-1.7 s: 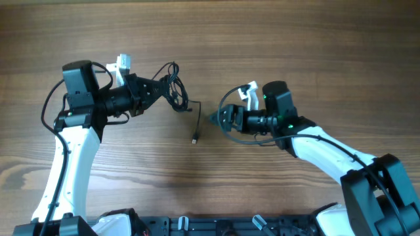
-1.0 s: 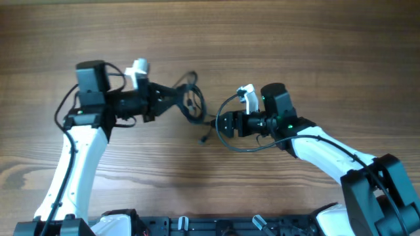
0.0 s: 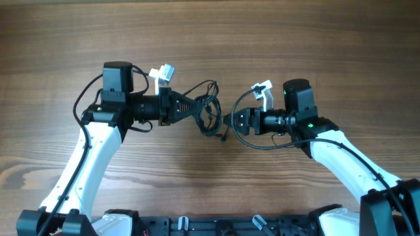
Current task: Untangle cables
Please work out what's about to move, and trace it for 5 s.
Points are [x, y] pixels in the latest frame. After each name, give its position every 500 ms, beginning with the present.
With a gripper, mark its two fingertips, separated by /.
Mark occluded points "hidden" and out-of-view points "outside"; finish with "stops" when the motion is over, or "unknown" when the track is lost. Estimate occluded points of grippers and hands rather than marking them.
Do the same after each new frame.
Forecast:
tangled black cable bundle: [208, 111] [202, 111] [199, 111] [201, 111] [202, 110] [210, 111] [208, 108] [205, 105] [201, 98] [201, 93] [202, 90]
robot's left gripper: [202, 107]/[202, 107] [189, 103]/[189, 103] [189, 104]/[189, 104] [189, 103]/[189, 103] [190, 102]/[190, 102] [201, 107]/[201, 107] [199, 104]/[199, 104] [196, 102]/[196, 102] [179, 88]/[179, 88] [199, 82]/[199, 82] [206, 81]/[206, 81]
robot's right gripper: [225, 120]/[238, 119] [225, 120]/[238, 109] [223, 117]/[223, 117] [217, 125]/[217, 125] [217, 121]/[217, 121] [216, 119]/[216, 118] [220, 86]/[220, 86] [217, 73]/[217, 73] [208, 88]/[208, 88] [203, 101]/[203, 101] [197, 104]/[211, 100]

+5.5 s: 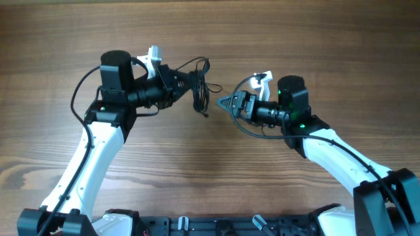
tangled black cable bundle: [201, 87] [198, 117] [202, 129] [211, 137] [217, 142] [221, 148] [223, 138] [224, 125] [224, 118] [222, 125] [214, 134]
robot's left gripper: [197, 79]/[197, 79] [197, 117]/[197, 117] [200, 134]/[200, 134] [208, 138]/[208, 138] [220, 143]/[220, 143] [222, 144]/[222, 144] [220, 140]/[220, 140] [203, 128]/[217, 127] [203, 115]/[219, 106] [211, 121]/[211, 121] [202, 132]/[202, 132]
robot's right gripper: [218, 102]/[231, 109] [219, 115]/[234, 118] [245, 104]/[250, 108] [257, 129]/[270, 126] [252, 137]/[263, 116] [237, 147]/[233, 121] [222, 142]/[222, 141] [226, 102]/[226, 102] [229, 97]/[229, 97] [224, 98]/[240, 99] [233, 117]/[241, 98]

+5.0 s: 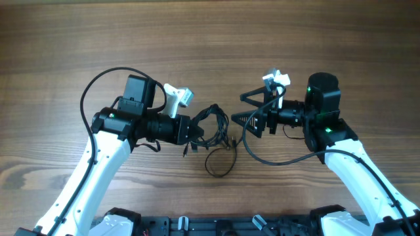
tangled black cable bundle: [214, 134] [220, 131] [225, 138] [226, 111] [226, 111] [226, 111] [217, 109] [188, 88] [194, 92] [193, 95] [199, 97]
robot's left gripper: [202, 132]/[202, 132] [211, 134]/[211, 134] [205, 132]/[216, 137] [195, 126]/[216, 104] [210, 119]/[219, 99] [225, 114]/[229, 106] [211, 105]/[211, 105] [185, 90]/[185, 90] [192, 93]/[192, 92] stops
robot's right gripper: [233, 117]/[241, 98] [233, 124]/[238, 105] [222, 111]/[222, 111] [235, 87]/[235, 87] [233, 88]/[233, 88] [233, 88]/[234, 88] [227, 97]/[236, 98] [202, 128]/[217, 109] [187, 112]/[200, 99] [183, 120]/[183, 120] [193, 124]/[194, 124]

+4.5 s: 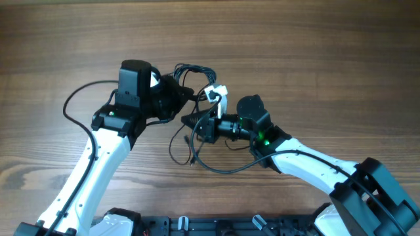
tangled black cable bundle: [193, 95] [199, 97] [207, 100] [213, 104] [216, 102] [215, 95] [195, 97] [190, 92] [195, 95] [198, 97] [194, 105]
robot's left gripper: [191, 92]/[192, 92] [191, 92]/[192, 92] [199, 95]/[199, 95] [208, 104]/[208, 104] [222, 101]/[222, 101] [212, 90]/[213, 90] [175, 92]/[175, 91] [170, 90]/[170, 90] [179, 93]/[179, 93] [188, 94]/[188, 94] [186, 94]/[186, 94]
robot's right gripper: [183, 120]/[183, 120] [193, 124]/[194, 124] [205, 112]/[205, 112] [216, 96]/[216, 96] [213, 94]/[214, 94] [222, 83]/[234, 90] [232, 91]/[237, 102] [207, 109]/[220, 129] [190, 110]/[212, 93] [198, 103]/[212, 94] [202, 108]/[203, 107]

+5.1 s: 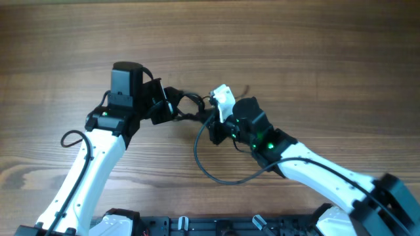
tangled black cable bundle: [192, 107] [183, 109] [177, 114] [179, 110] [182, 106] [185, 111] [187, 115] [186, 115] [190, 116] [193, 111] [198, 106]
robot's left gripper: [181, 94]/[180, 93] [161, 104]/[160, 104] [154, 106]/[154, 106] [164, 101]/[164, 101] [172, 102]/[172, 102] [163, 103]/[163, 103] [162, 103]/[161, 103] [169, 104]/[168, 104] [166, 103]/[166, 103] [161, 99]/[161, 98] [183, 80]/[183, 80]
robot's right gripper: [199, 115]/[200, 114] [216, 108]/[216, 108] [234, 97]/[252, 98] [191, 128]/[213, 107] [204, 113]/[204, 112] [239, 113]/[240, 113] [212, 114]/[241, 103] [195, 124]/[207, 108] [215, 117]/[215, 117] [238, 129]/[256, 118] [214, 128]/[240, 116]

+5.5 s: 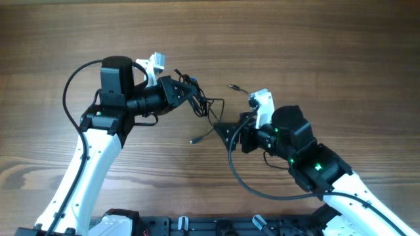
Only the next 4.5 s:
tangled black cable bundle: [204, 104] [216, 116] [228, 128] [249, 111] [253, 109] [245, 107] [229, 89] [232, 95] [242, 105] [245, 102]
robot's left gripper: [195, 90]/[195, 90] [206, 111]/[206, 111] [224, 127]/[224, 127] [219, 112]/[236, 117] [222, 101]/[249, 94] [227, 93]/[227, 93] [225, 74]/[225, 74] [213, 71]/[213, 71] [238, 91]/[238, 91] [247, 87]/[247, 87]
robot's right gripper: [216, 124]/[241, 115] [220, 123]/[241, 99] [220, 108]/[221, 107] [251, 88]/[252, 88] [252, 93]/[253, 94] [241, 92]/[259, 96] [222, 124]/[237, 104] [228, 116]/[228, 115] [251, 100]/[252, 100] [248, 102]/[249, 102]

